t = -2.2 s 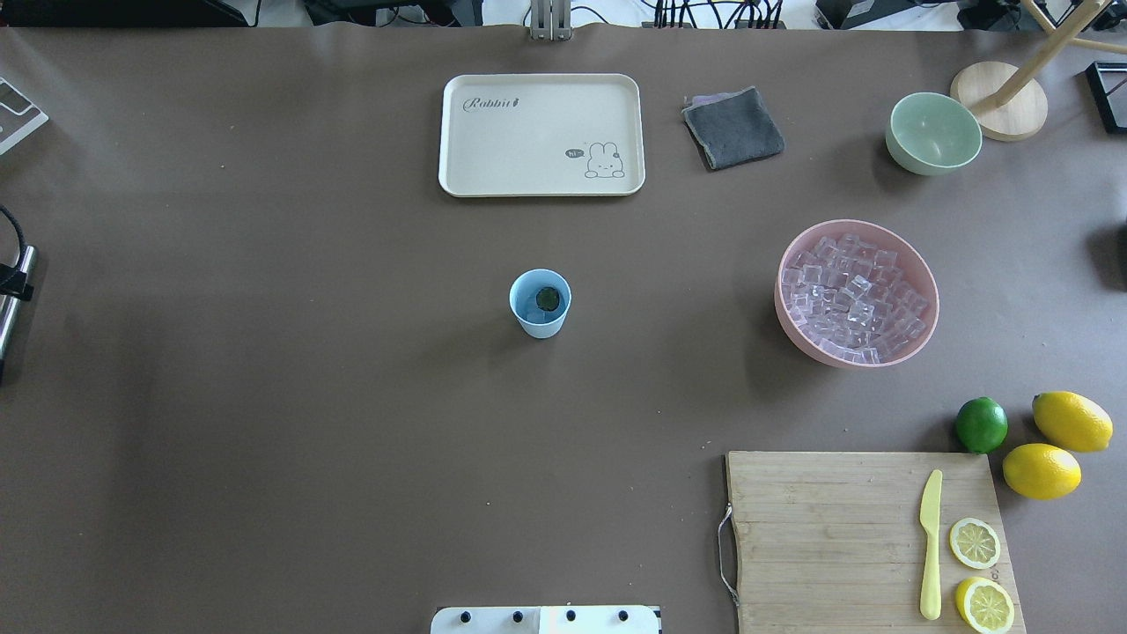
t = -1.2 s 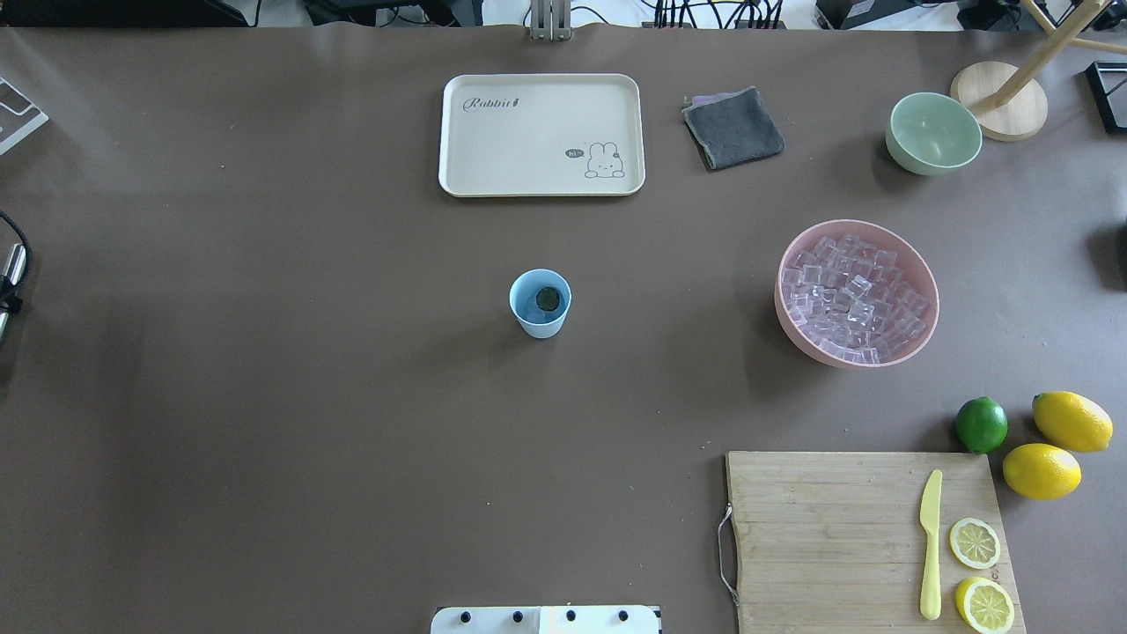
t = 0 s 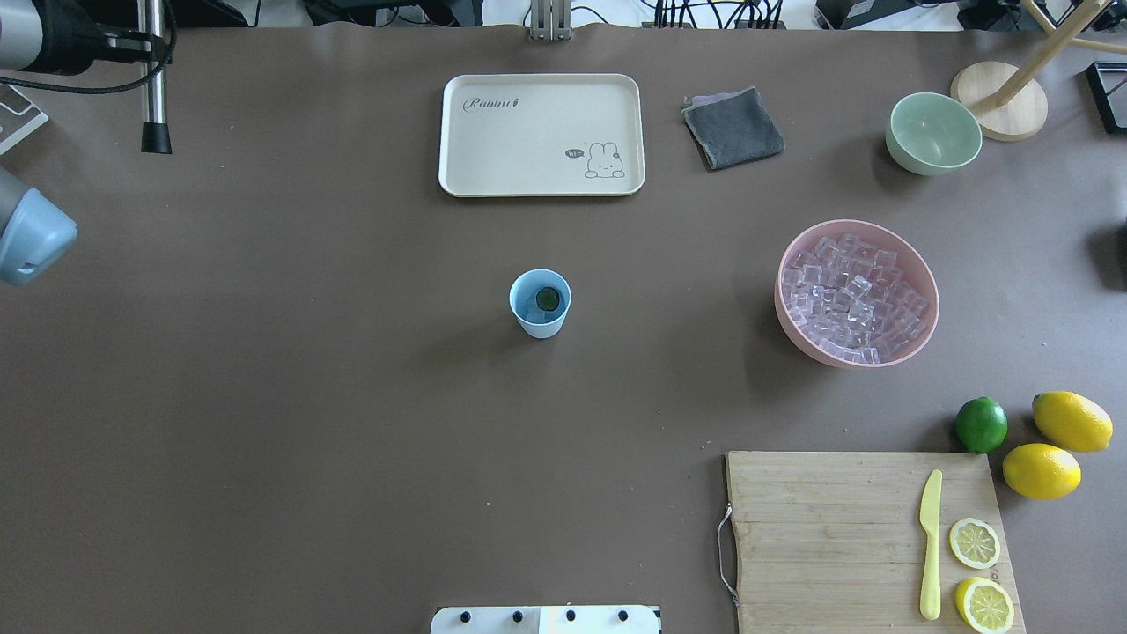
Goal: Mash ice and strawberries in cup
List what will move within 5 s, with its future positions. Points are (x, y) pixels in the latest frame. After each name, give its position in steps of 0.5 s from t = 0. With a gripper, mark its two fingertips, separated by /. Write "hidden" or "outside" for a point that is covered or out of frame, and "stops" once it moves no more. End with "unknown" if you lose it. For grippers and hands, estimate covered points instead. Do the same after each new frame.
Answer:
steel muddler with black tip: (153, 65) (271, 107) (388, 149) (505, 190) (515, 215) (524, 240) (529, 246) (533, 230) (535, 229) (403, 219) (242, 207)
robot's left gripper: (150, 51)/(172, 54) (345, 50)/(368, 52) (443, 91)/(468, 93) (495, 172)/(520, 174) (516, 210)/(540, 211) (520, 235)/(543, 236) (525, 212)/(549, 213) (525, 209)/(549, 209) (522, 220)/(546, 221) (499, 137)/(523, 136) (266, 140)/(286, 136)

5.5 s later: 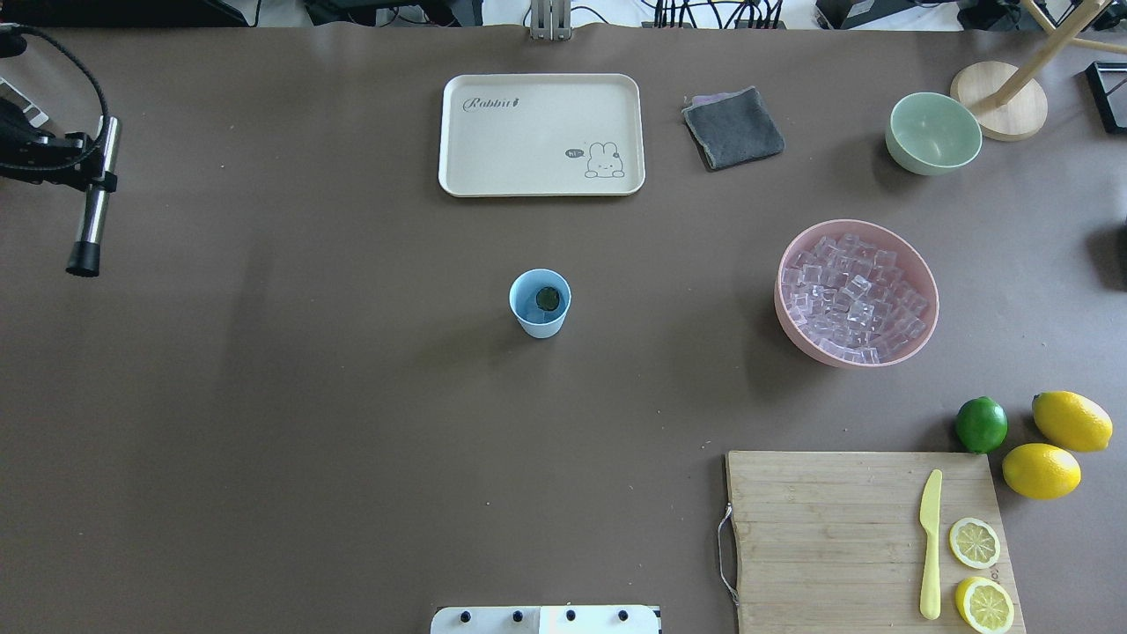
steel muddler with black tip: (95, 195) (29, 265) (22, 289) (18, 306) stops
robot's left gripper: (65, 205)/(84, 204) (8, 267)/(27, 268) outside/(19, 293) outside/(8, 266) outside outside outside outside outside outside outside

